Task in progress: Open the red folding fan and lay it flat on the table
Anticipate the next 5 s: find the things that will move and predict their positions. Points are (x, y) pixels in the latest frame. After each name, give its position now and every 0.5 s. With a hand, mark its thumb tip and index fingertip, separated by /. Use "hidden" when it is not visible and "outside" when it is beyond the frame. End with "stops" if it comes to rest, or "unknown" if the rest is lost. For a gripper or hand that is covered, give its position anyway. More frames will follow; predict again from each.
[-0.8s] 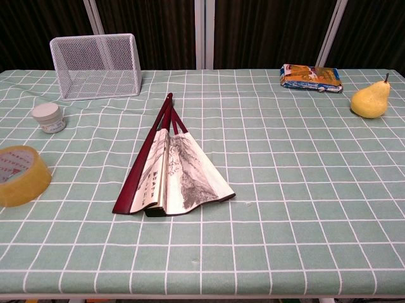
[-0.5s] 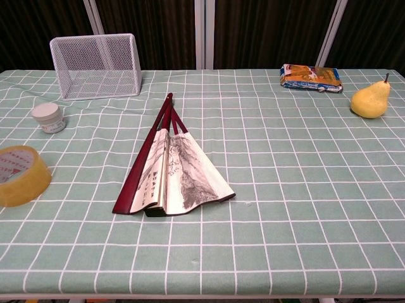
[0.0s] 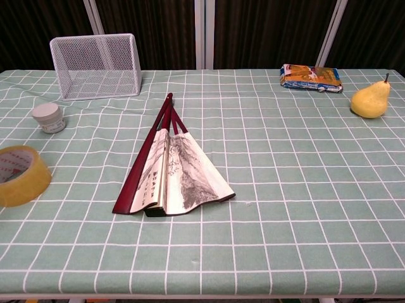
red folding fan: (171, 170) (171, 170) (171, 170) (174, 170) (184, 167) (196, 162) (206, 153) (198, 106) (189, 44) (167, 18) (160, 9)
left robot hand: outside outside (116, 145)/(144, 111) (137, 156)/(164, 125) (151, 155)/(174, 130) (161, 148)/(176, 133) (166, 140)/(173, 133) (168, 101)/(169, 93) (155, 33)/(155, 25) outside outside

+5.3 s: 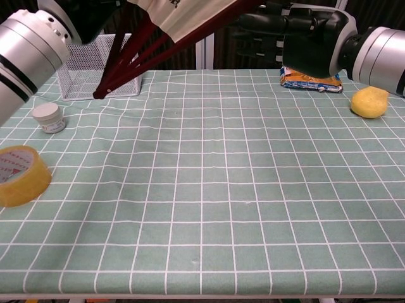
red folding fan: (168, 8) (172, 4) (186, 0) (197, 0) (213, 1) (216, 7) (214, 24) (222, 44) (251, 87) (242, 91) (251, 103)
left robot hand: outside outside outside outside (99, 2)/(105, 3) (97, 9)/(105, 14) (91, 13)/(97, 20) (59, 9)/(58, 13) (48, 12)/(38, 1) (72, 36)/(51, 4) (76, 54)/(61, 5)
right robot hand: (239, 20)/(232, 8) (255, 0)/(242, 0) (289, 0)/(273, 0) (327, 2)/(315, 4) (337, 17)/(331, 25) (329, 51)/(326, 58) (328, 63)/(326, 69) (329, 64)/(328, 70) (337, 66)/(334, 74) (348, 68)/(346, 82) (377, 76)/(375, 83)

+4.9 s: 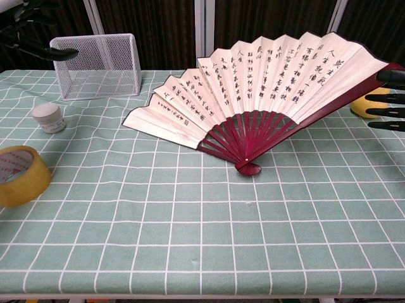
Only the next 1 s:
red folding fan: (253, 98) (245, 121) (245, 121)
left robot hand: (78, 52)/(59, 6) (70, 62)/(68, 1) (18, 67)/(0, 19)

